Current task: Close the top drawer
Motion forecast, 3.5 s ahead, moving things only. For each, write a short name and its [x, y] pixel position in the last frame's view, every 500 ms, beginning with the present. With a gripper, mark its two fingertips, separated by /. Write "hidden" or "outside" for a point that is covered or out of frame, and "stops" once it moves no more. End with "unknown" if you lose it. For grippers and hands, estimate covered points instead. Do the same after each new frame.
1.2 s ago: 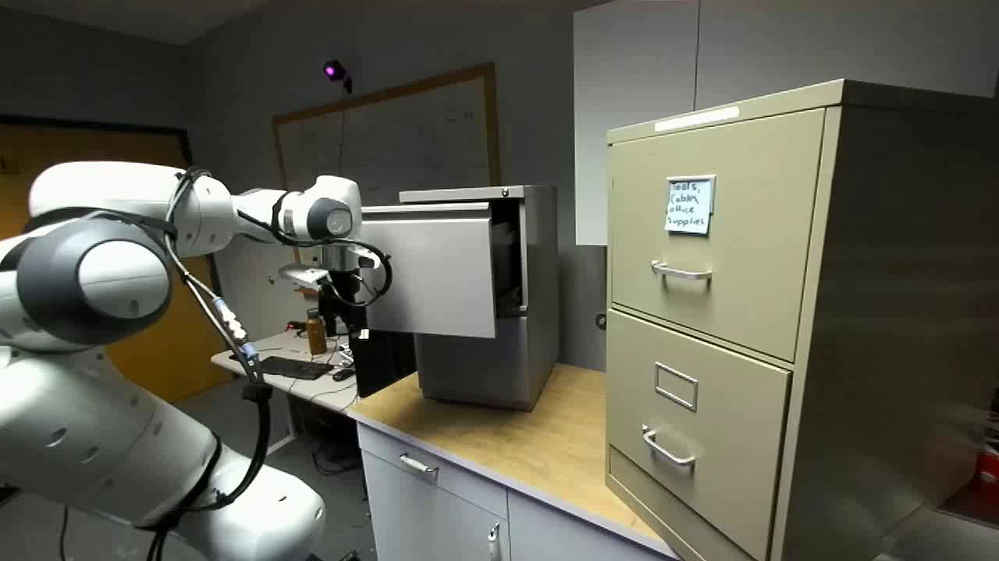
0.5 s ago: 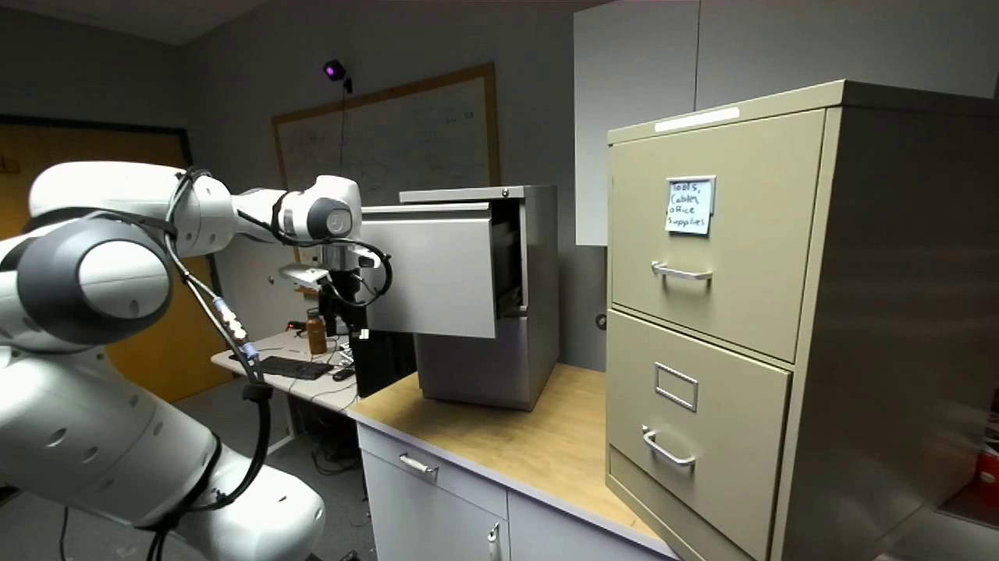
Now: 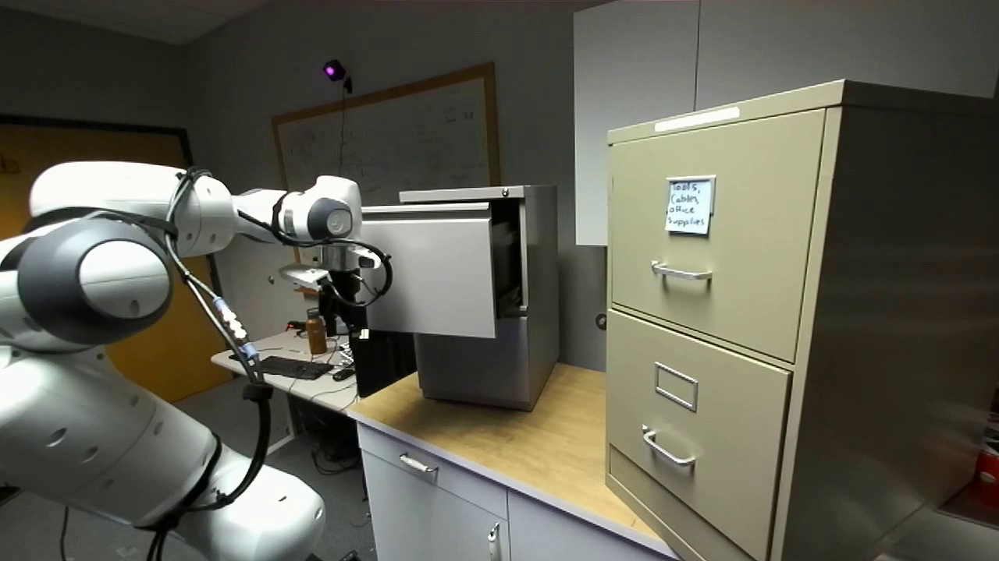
gray file cabinet drawer: [440, 265] [440, 265] [440, 265] [445, 263] [451, 261] [461, 258] [471, 255] [479, 251]
gripper: [355, 345]/[334, 335] [364, 336]/[344, 325] [392, 298]/[378, 291] [400, 261]/[399, 260] [410, 239]/[409, 239] [416, 239]/[416, 239] [418, 238]/[418, 237] [430, 232]/[430, 232]

